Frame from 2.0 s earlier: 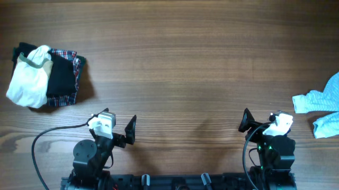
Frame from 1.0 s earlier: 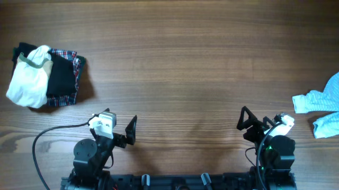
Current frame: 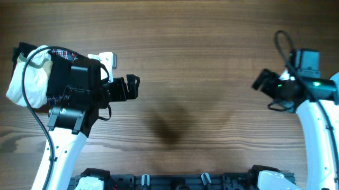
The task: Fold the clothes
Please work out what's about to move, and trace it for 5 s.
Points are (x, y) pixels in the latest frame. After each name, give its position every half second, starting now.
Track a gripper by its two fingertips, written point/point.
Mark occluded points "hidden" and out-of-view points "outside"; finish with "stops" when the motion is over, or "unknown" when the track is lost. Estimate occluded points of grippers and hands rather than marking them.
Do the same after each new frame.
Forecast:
light blue striped baby pants: (329, 106) (329, 106) (298, 99) (258, 90) (225, 83) (221, 80) (202, 79) (176, 81) (176, 81) (175, 82) (169, 91)
robot's left gripper: (112, 80)/(139, 79) (117, 83)/(142, 82) (118, 83)/(143, 83) (118, 77)/(144, 78) (118, 78)/(144, 78) (118, 77)/(144, 78) (120, 77)/(145, 78) (119, 75)/(143, 76) (147, 73)/(149, 73) (145, 82)/(145, 82) (137, 99)/(137, 99)
robot's right gripper: (258, 82)/(282, 98) (301, 94)/(313, 112) (301, 101)/(306, 109) (210, 82)/(210, 82) (184, 88)/(203, 85) (209, 61)/(218, 67) (169, 66)/(170, 66) (174, 65)/(184, 68) (214, 84)/(215, 84) (215, 83)/(215, 83) (218, 63)/(226, 65)

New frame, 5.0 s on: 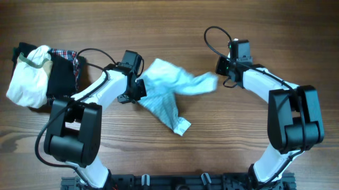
light blue striped baby pants: (169, 91) (163, 95) (163, 95) (150, 85) (141, 85) (143, 85) (145, 85) (146, 86) (146, 89) stops
robot's left gripper: (137, 99)/(137, 99) (131, 87)/(141, 86) (153, 67)/(153, 67) (122, 59)/(122, 59) (110, 75)/(120, 71) (111, 101)/(123, 95) (112, 106)/(124, 101) (114, 108)/(123, 104) (104, 116)/(127, 108) (102, 109)/(126, 100) (104, 93)/(129, 84)
robot's right gripper: (218, 63)/(226, 65) (205, 77)/(214, 79) (198, 87)/(207, 88) (198, 88)/(207, 89) (172, 107)/(179, 102) (178, 99)/(182, 97) (185, 97)/(199, 92) (186, 102)/(198, 98) (186, 107)/(197, 103) (177, 66)/(177, 66) (168, 68)/(168, 68)

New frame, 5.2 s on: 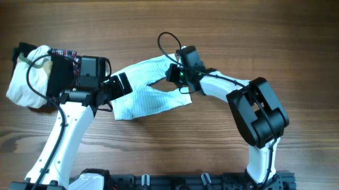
light blue striped baby pants: (146, 90) (167, 83) (186, 85) (186, 85) (187, 86) (187, 86) (187, 88) (184, 91) (181, 94) stops
robot's left gripper: (105, 93)/(129, 84) (105, 93)/(129, 84) (112, 89)/(136, 84) (136, 91)/(154, 96) (154, 94)/(157, 95) (154, 96)/(154, 97) (154, 98)/(154, 98) (148, 108)/(148, 109) (148, 95)/(151, 96) (147, 98)/(150, 99) (148, 95)/(151, 96)
robot's right gripper: (167, 74)/(167, 74) (198, 70)/(199, 70) (204, 77)/(221, 81) (213, 98)/(233, 102) (208, 118)/(227, 122) (209, 115)/(221, 117) (216, 117)/(217, 117) (216, 126)/(216, 126) (208, 108)/(208, 108) (211, 120)/(211, 120) (203, 115)/(204, 115)

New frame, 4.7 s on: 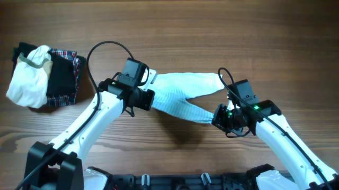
light blue striped baby pants: (182, 95) (181, 92) (181, 92) (182, 94) (182, 94) (182, 95) (178, 89) (175, 83) stops
robot's left gripper: (147, 98)/(150, 99) (150, 89)/(152, 90) (141, 79)/(144, 80) (152, 114)/(164, 119) (151, 115)/(156, 118) (151, 120)/(151, 120) (143, 95)/(144, 95) (137, 85)/(138, 85) (139, 77)/(140, 77) (139, 75)/(146, 75) (131, 74)/(149, 74)
robot's right gripper: (214, 123)/(214, 123) (197, 106)/(197, 106) (212, 97)/(212, 97) (211, 100)/(211, 101) (211, 100)/(211, 100) (210, 101)/(210, 101) (205, 90)/(205, 90) (205, 89)/(205, 89) (204, 90)/(204, 91) (204, 83)/(207, 90) (203, 83)/(207, 86)

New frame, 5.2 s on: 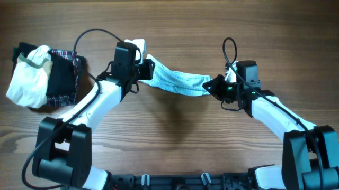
robot's left gripper: (146, 64)/(154, 65) (155, 67)/(158, 68) (154, 70)/(158, 70) (153, 71)/(156, 71) (142, 71)/(154, 70) (129, 75)/(150, 71) (135, 78)/(151, 73) (146, 76)/(151, 75) (144, 79)/(144, 79) (131, 83)/(144, 79) (134, 83)/(145, 77)
robot's right gripper: (204, 86)/(204, 86) (208, 83)/(208, 83) (206, 74)/(206, 74) (207, 80)/(207, 80) (211, 81)/(213, 82) (211, 77)/(221, 80) (210, 82)/(220, 85) stops

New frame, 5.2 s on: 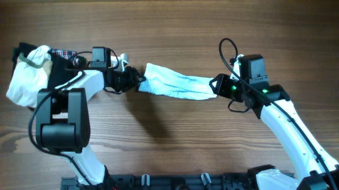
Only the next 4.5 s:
light blue striped baby pants: (175, 84) (176, 84) (176, 84) (178, 84) (175, 87) (176, 89) (190, 93) (197, 94) (202, 94) (205, 94)
robot's left gripper: (140, 83)/(146, 80) (140, 83)/(151, 77) (140, 83)/(151, 77) (144, 81)/(152, 78) (148, 84)/(148, 84) (141, 82)/(141, 82) (171, 91)/(171, 91) (190, 86)/(190, 86) (203, 87)/(203, 87) (212, 92)/(212, 92)
robot's right gripper: (211, 83)/(220, 86) (210, 83)/(215, 85) (199, 85)/(199, 85) (199, 86)/(199, 86) (199, 86)/(199, 86) (204, 80)/(204, 80) (233, 87)/(233, 87) (236, 91)/(236, 91) (243, 84)/(243, 84) (242, 86)/(242, 86)

